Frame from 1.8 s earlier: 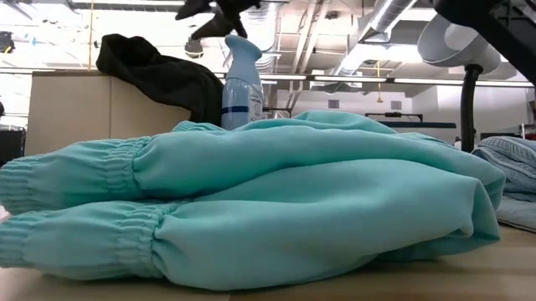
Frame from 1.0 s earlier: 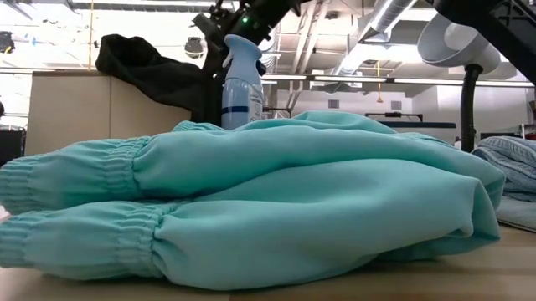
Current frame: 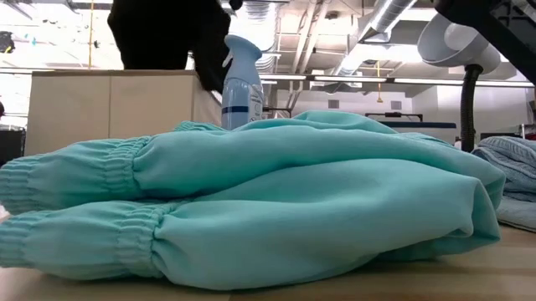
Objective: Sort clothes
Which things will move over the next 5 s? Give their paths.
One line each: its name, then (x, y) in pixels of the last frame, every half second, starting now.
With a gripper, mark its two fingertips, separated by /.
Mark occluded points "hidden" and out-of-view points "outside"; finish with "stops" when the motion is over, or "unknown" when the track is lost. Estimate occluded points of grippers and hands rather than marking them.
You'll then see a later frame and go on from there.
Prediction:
black garment: (167, 42) (162, 46) (161, 64) stops
robot's right gripper: outside outside (171, 2)/(179, 16) (190, 11)/(201, 23) outside outside outside (400, 7)/(411, 26) outside/(389, 1) outside outside/(531, 18)

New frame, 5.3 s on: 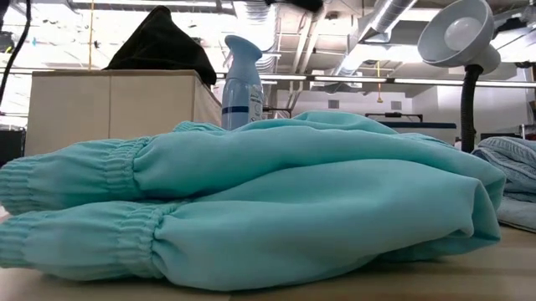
turquoise garment: (264, 201) (264, 201) (263, 202) (262, 203) (322, 160) (393, 89) (372, 48) (342, 60) (344, 78) (351, 94) (358, 110)
robot's left gripper: (313, 11)/outside (292, 117)/(274, 114) (280, 197)/(263, 211) (264, 234)/(255, 242) (319, 130)/(318, 129) outside outside outside (334, 24)/(335, 22) (333, 27)/outside outside
robot's right gripper: outside outside outside outside outside outside outside outside/(533, 34) (496, 26)/(499, 44) (490, 25)/(495, 44) outside

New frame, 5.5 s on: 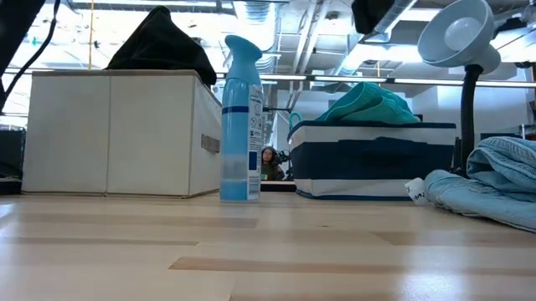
light blue jeans: (498, 182) (498, 183) (498, 184) (499, 183) (500, 181) (500, 174) (495, 148) (464, 83) (403, 43) (360, 36) (333, 50)
robot's left gripper: outside outside outside (525, 210)/outside outside outside outside outside outside outside outside

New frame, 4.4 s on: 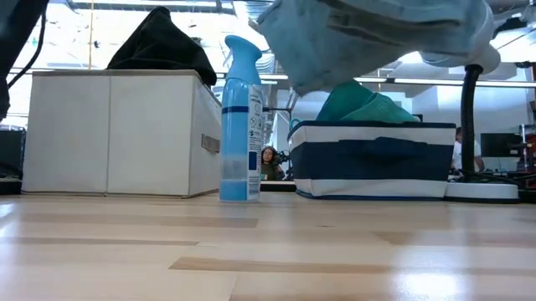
turquoise garment: (365, 125) (365, 125) (365, 125) (365, 125) hidden hidden hidden hidden (367, 136) hidden hidden
light blue jeans: (364, 33) (342, 45) (328, 55) (336, 55) (348, 74) (364, 106) (370, 118) (363, 99) (356, 80) (358, 101) (358, 115)
robot's left gripper: outside outside outside outside (335, 17)/(336, 16) (354, 58)/(355, 57) (353, 79)/(354, 77) (356, 33)/(357, 32) (348, 29)/(348, 28) (338, 64)/(338, 64) (340, 111)/(341, 111)

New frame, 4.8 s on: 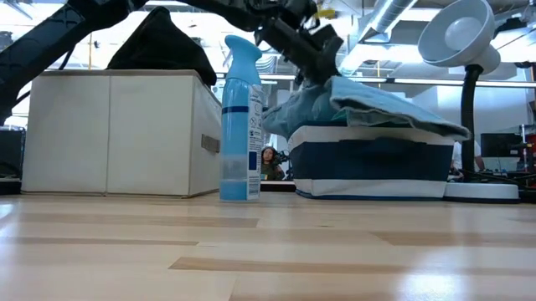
light blue jeans: (358, 113) (359, 116) (362, 116) (370, 117) (372, 117) (376, 117) (380, 118) (385, 118) stops
robot's left gripper: (344, 89)/(345, 89) (336, 126)/(338, 125) (346, 105)/(359, 92) (335, 53)/(348, 42) (311, 92)/(315, 91) (335, 134)/(335, 134) (328, 164)/(328, 164) (342, 80)/(351, 71) (281, 95)/(290, 90) (253, 117)/(260, 114) (268, 124)/(275, 122)

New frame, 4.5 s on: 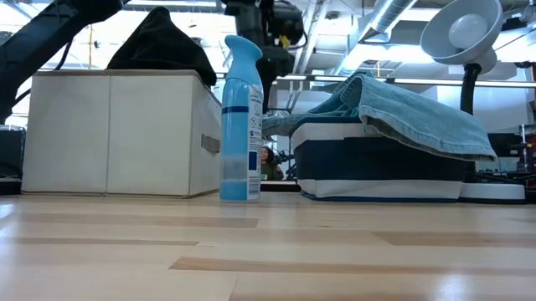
light blue jeans: (385, 118) (386, 118) (387, 119) (388, 120) (389, 120) (389, 119) (389, 119) (394, 120) (389, 115) (366, 109) (357, 110)
navy and white striped bin: (380, 160) (380, 160) (379, 160) (379, 160) (380, 160) (380, 160) (380, 160) (380, 160) (379, 157) (370, 159) (367, 160)
robot's left gripper: (253, 117)/(260, 114) (268, 124)/(275, 122) (312, 105)/(320, 102) (317, 157)/(326, 154) (341, 117)/(353, 109) (347, 47)/(357, 32) (364, 40)/(367, 23) (362, 107)/(369, 100) (360, 100)/(361, 100) (344, 85)/(345, 85) (316, 143)/(317, 143)

